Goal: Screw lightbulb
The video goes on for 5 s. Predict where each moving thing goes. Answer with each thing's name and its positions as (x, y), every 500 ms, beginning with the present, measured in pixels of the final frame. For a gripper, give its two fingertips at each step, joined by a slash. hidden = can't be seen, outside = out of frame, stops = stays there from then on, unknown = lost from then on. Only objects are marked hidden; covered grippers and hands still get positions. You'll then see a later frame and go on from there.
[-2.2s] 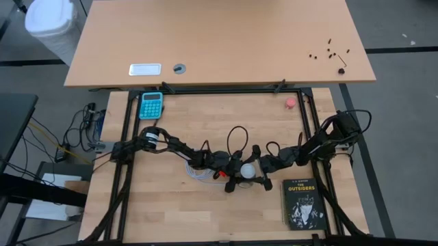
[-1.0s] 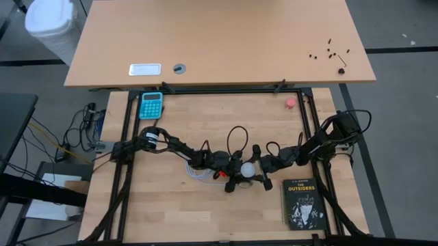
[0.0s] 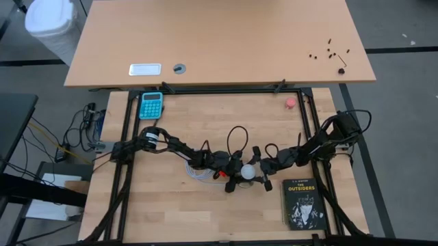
robot's right gripper: (244, 180)/(240, 168) (246, 181)/(241, 165) (242, 182)/(238, 166) (241, 180)/(238, 167) (241, 180)/(238, 167) (243, 180)/(239, 166) (250, 178)/(247, 162) (252, 175)/(251, 159) (248, 177)/(247, 161) stops

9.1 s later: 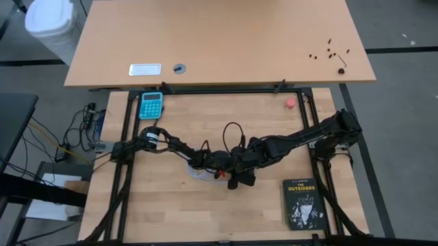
robot's right gripper: (241, 172)/(245, 157) (244, 172)/(248, 157) (245, 175)/(243, 159) (248, 175)/(242, 160) (251, 178)/(242, 165) (250, 176)/(241, 164) (249, 173)/(241, 161) (249, 173)/(241, 160) (248, 172)/(241, 161) stops

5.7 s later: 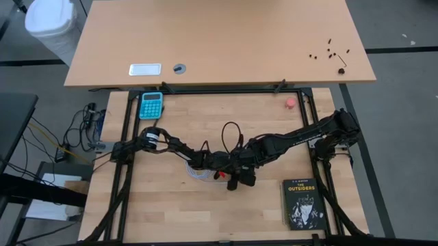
robot's right gripper: (242, 173)/(245, 161) (241, 172)/(246, 161) (240, 175)/(243, 159) (239, 173)/(241, 157) (245, 176)/(243, 159) (249, 175)/(242, 159) stops

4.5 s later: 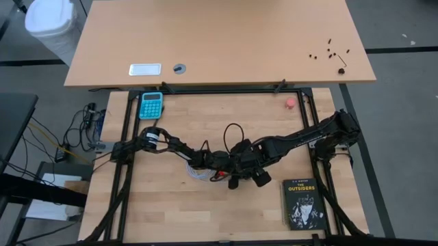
robot's left gripper: (251, 166)/(251, 175) (251, 166)/(251, 175) (251, 165)/(251, 176) (251, 164)/(250, 175) (245, 160)/(245, 171) stops
robot's right gripper: (249, 173)/(242, 160) (249, 173)/(242, 160) (249, 173)/(243, 160) (250, 173)/(243, 160) (246, 172)/(240, 159) (245, 170)/(240, 156) (245, 169)/(240, 156) (242, 170)/(236, 157) (237, 169)/(233, 154) (257, 161)/(254, 146) (257, 159)/(255, 144)

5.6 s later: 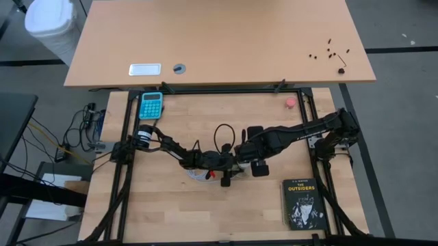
robot's right gripper: (253, 161)/(251, 146) (256, 161)/(254, 146) (252, 167)/(248, 150) (254, 167)/(245, 151) (250, 164)/(236, 153) (249, 165)/(234, 157) (249, 164)/(235, 154) (249, 166)/(236, 157) (247, 169)/(236, 159) (245, 169)/(235, 159) (246, 172)/(234, 159)

